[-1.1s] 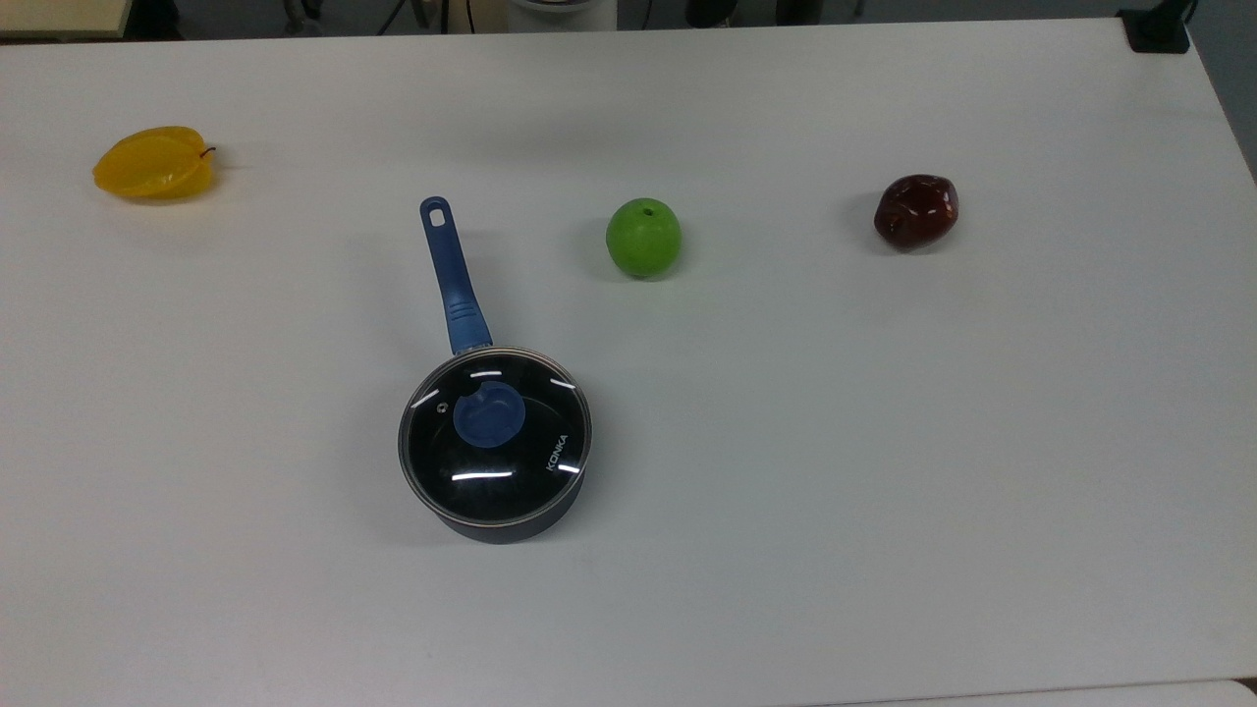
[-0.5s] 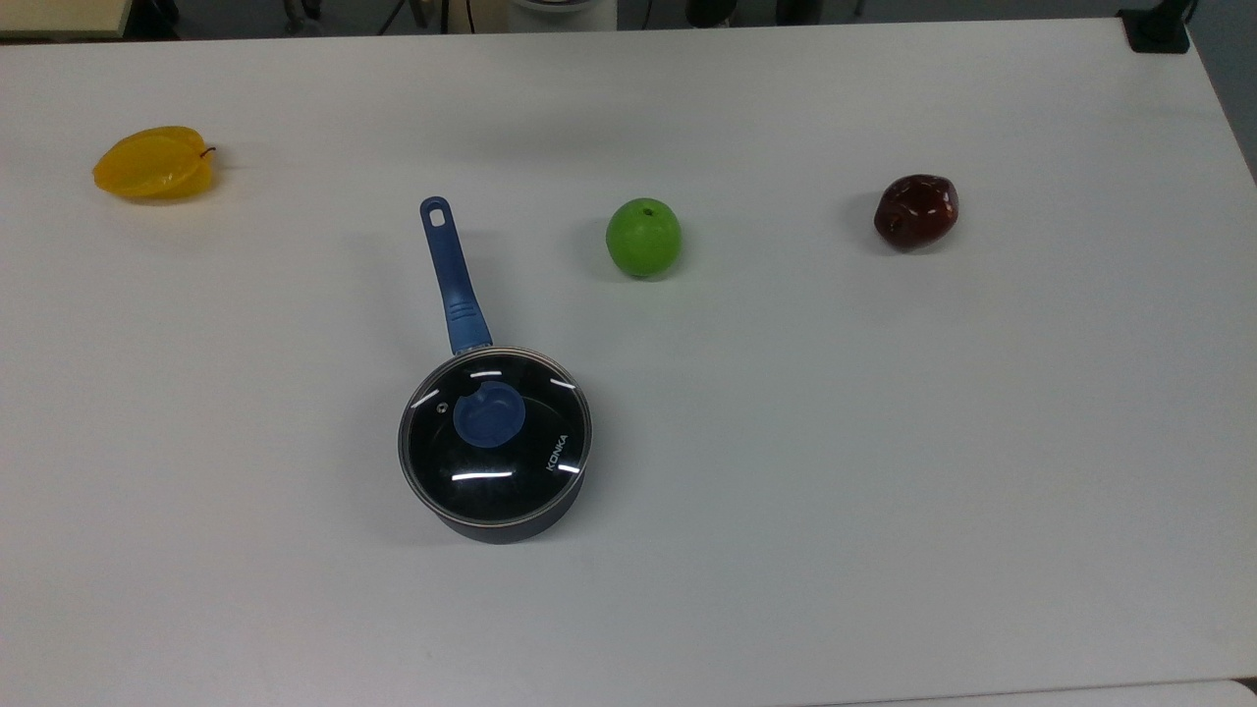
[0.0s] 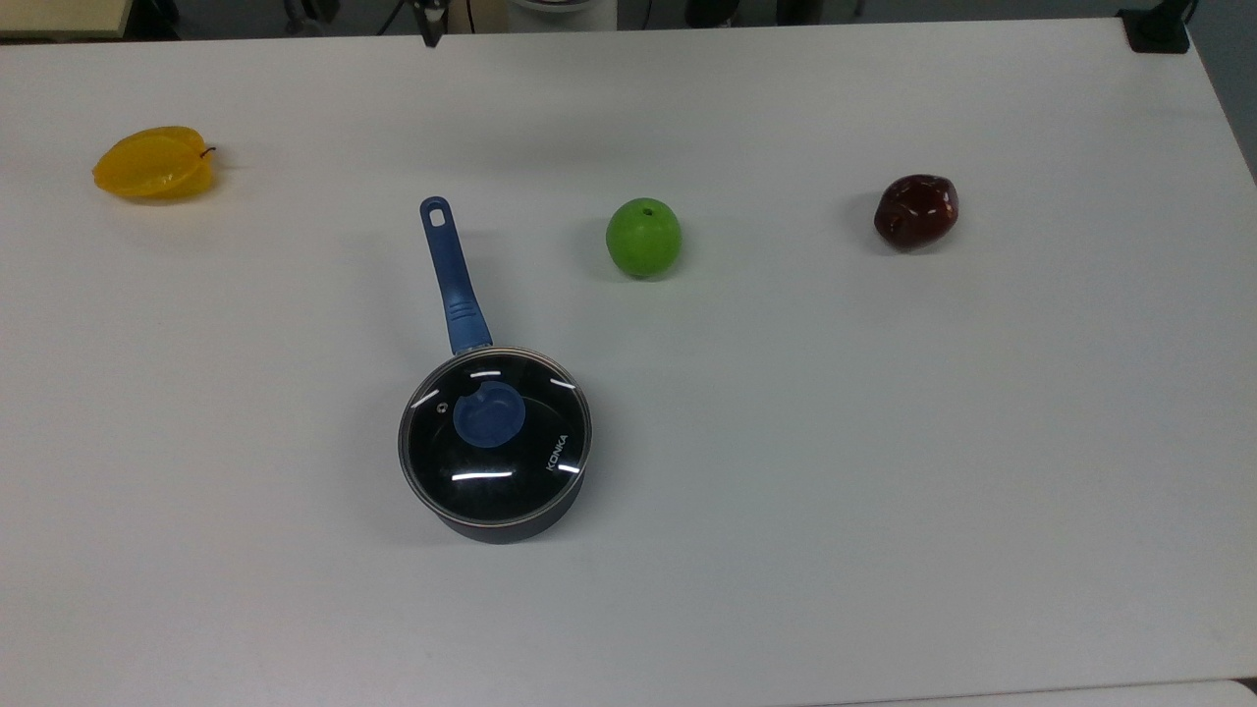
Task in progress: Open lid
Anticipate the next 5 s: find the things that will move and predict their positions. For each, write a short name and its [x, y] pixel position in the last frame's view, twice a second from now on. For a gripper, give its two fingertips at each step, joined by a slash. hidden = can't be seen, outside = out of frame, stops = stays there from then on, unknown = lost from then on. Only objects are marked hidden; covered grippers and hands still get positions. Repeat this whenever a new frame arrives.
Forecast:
glass lid with blue knob: [495, 436] [495, 436] [495, 436] [495, 436] [495, 436] [495, 436] [497, 440] [496, 439] [453, 419] [334, 357] [221, 338]
gripper: [331, 18]/[428, 40] [376, 178]/[445, 228] [425, 287]/[484, 353] [437, 352]/[490, 422] [457, 382]/[511, 451] [455, 389]/[509, 458] [466, 407]/[503, 453] [466, 409]/[502, 452] [424, 381]/[458, 426] [304, 315]/[335, 362] [179, 291]/[208, 337]

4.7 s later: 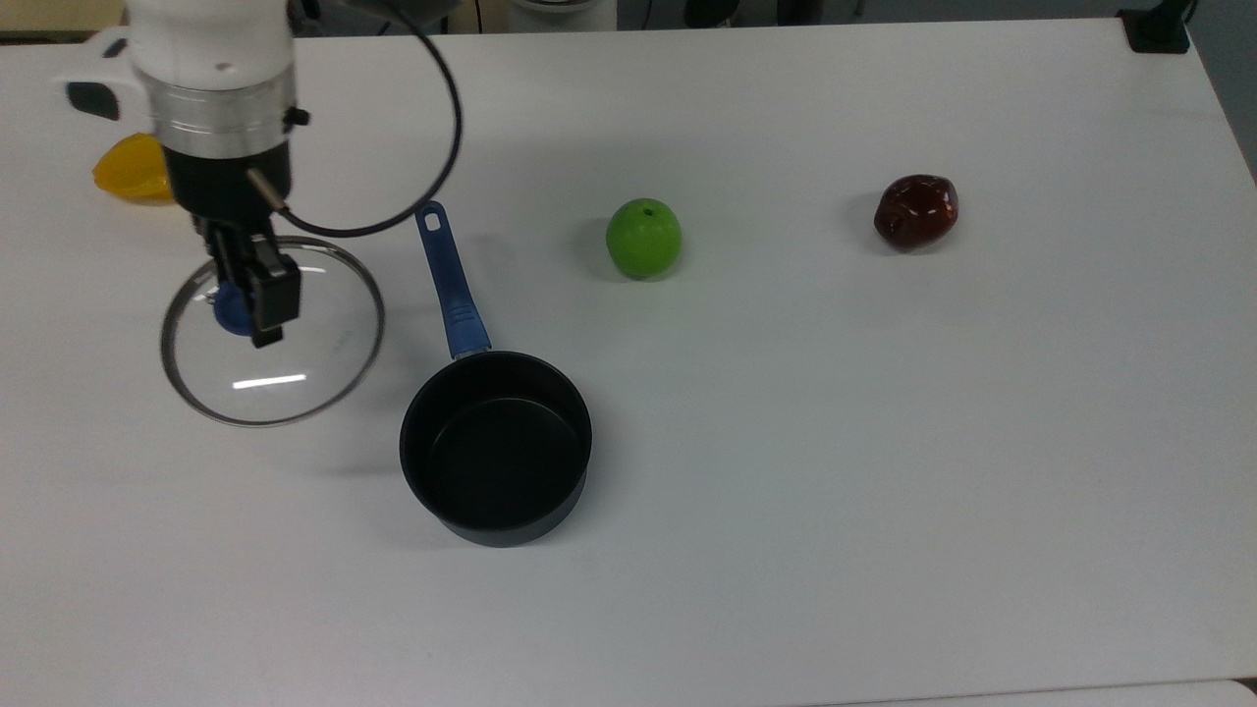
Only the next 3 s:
glass lid with blue knob: [273, 332] [176, 343] [157, 368] [167, 381] [175, 392] stops
gripper: [237, 294]/[268, 341] [141, 304]/[166, 348] [123, 336]/[141, 378] [135, 360]/[151, 400] [142, 360]/[158, 401] [124, 337]/[149, 401] [137, 238]/[177, 306]

